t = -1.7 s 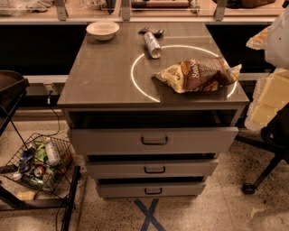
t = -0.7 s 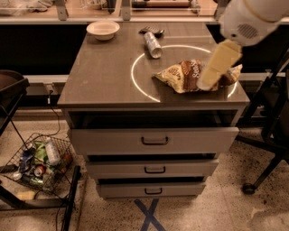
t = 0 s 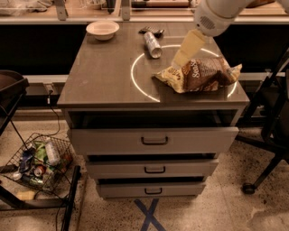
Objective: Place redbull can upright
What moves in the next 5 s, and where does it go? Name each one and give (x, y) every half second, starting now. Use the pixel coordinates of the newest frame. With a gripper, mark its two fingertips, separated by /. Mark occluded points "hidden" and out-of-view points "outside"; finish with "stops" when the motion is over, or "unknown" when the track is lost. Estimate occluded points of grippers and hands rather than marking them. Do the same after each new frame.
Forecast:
robot gripper with yellow fingers: (175, 67)/(201, 12) (174, 65)/(196, 9) (168, 60)/(192, 5) (156, 46)/(189, 4) (143, 38)/(182, 6) (137, 37)/(178, 10) (131, 35)/(175, 14) (129, 36)/(172, 17) (129, 37)/(170, 18) (126, 36)/(166, 19) (127, 38)/(166, 23)

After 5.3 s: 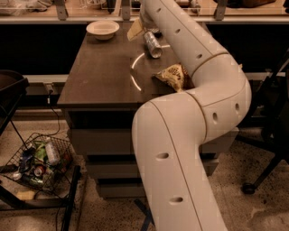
silver Red Bull can: (153, 45) (153, 45) (153, 45) (154, 45) (154, 45) (154, 45) (154, 45) (154, 40) (158, 27) (166, 4) (172, 12)
robot gripper with yellow fingers: (129, 40)/(168, 27) (134, 45)/(170, 34) (138, 53)/(169, 42) (144, 51)/(163, 46) (146, 51)/(160, 47) (146, 51)/(160, 47) (146, 51)/(160, 47) (146, 46)/(161, 42) (149, 30)/(164, 26) (158, 4)/(172, 3) (163, 14)/(174, 11)

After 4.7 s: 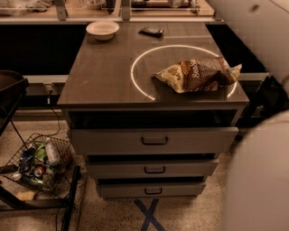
silver Red Bull can: (173, 0) (171, 19) (173, 25) (173, 24) (165, 22) (153, 20) (142, 20) (134, 22) (129, 22) (126, 23) (124, 27)
robot gripper with yellow fingers: (163, 0)/(177, 0) (162, 21)/(172, 16) (164, 27)/(173, 21) (164, 26)/(174, 21) (157, 25)/(166, 20) (145, 25)/(155, 19) (135, 25)/(145, 19) (128, 27)/(138, 21) (122, 28)/(134, 21) (119, 29)/(132, 22) (116, 32)/(130, 25)

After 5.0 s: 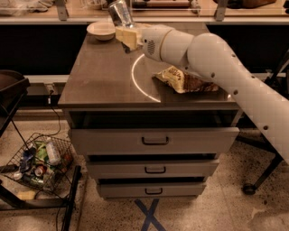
silver Red Bull can: (124, 27) (123, 35) (119, 43) (116, 48) (114, 53) (111, 58) (109, 63) (108, 67) stops
robot gripper with yellow fingers: (116, 32)/(130, 25) (114, 40)/(130, 33) (109, 47)/(127, 40) (105, 53)/(124, 45) (104, 58)/(123, 50) (101, 63)/(121, 55) (100, 69)/(119, 61) (99, 73)/(118, 66) (98, 74)/(117, 66) stops

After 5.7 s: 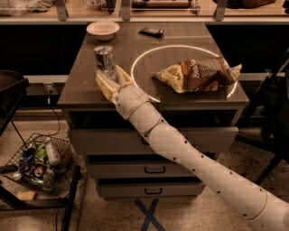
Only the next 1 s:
silver Red Bull can: (107, 69) (105, 71) (107, 75)
robot gripper with yellow fingers: (98, 74)/(116, 67) (91, 78)/(119, 67) (81, 89)/(134, 67)

